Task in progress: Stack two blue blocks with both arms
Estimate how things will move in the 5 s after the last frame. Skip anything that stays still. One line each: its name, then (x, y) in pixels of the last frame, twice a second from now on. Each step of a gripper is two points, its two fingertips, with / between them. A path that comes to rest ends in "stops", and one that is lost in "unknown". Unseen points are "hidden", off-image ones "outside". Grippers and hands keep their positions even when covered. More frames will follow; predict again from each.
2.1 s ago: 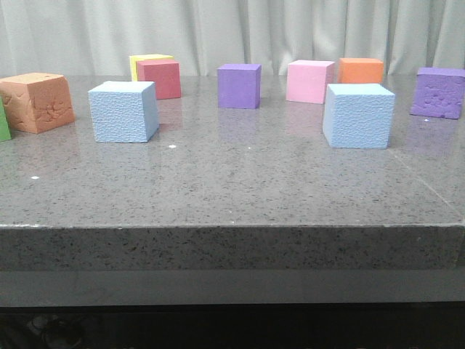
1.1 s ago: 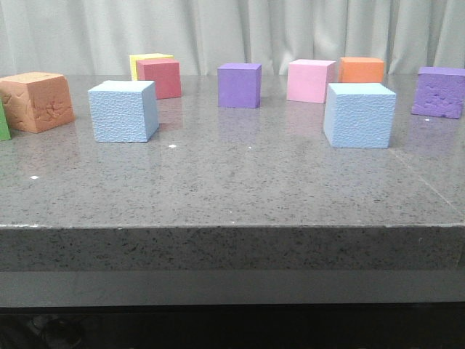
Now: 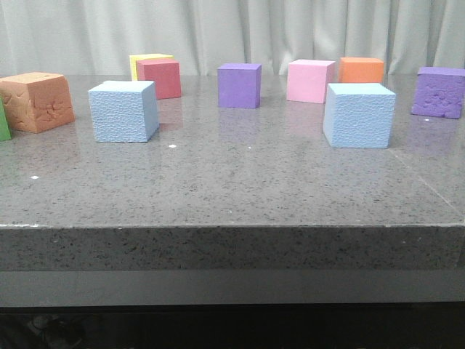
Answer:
light blue foam block: (358, 116) (358, 116) (358, 116) (358, 116) (358, 110) (330, 87) (264, 85) (232, 115) (233, 120) stops
robot's right gripper: outside outside (374, 8)/(439, 20) (328, 70)/(383, 75) (328, 107)/(373, 110) (312, 62)/(347, 60) (224, 85)/(233, 71) (212, 126)/(214, 108) (208, 119)/(213, 95) outside outside

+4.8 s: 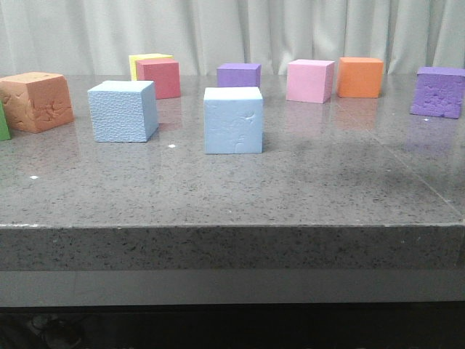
light blue foam block: (124, 111) (124, 111) (124, 111) (124, 111) (124, 111) (123, 106) (128, 89) (197, 35) (218, 32) (227, 41) (233, 50)
robot's left gripper: outside outside outside outside/(116, 1) (101, 73)/(151, 76) (97, 108)/(145, 112) (110, 88)/(143, 91) (189, 19)/(204, 28) (220, 20)/(225, 31) (229, 42)/(233, 53) (230, 46)/(234, 58)

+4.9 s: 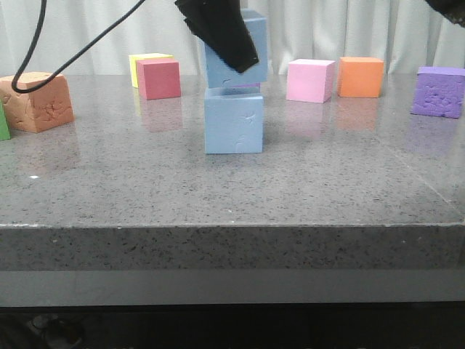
light blue foam block: (234, 49) (231, 57) (230, 64) stops
robot's left gripper: (230, 43)/(234, 55) (226, 55)/(229, 68) (227, 54)/(228, 70) (226, 46)/(227, 63) outside outside outside outside outside outside outside

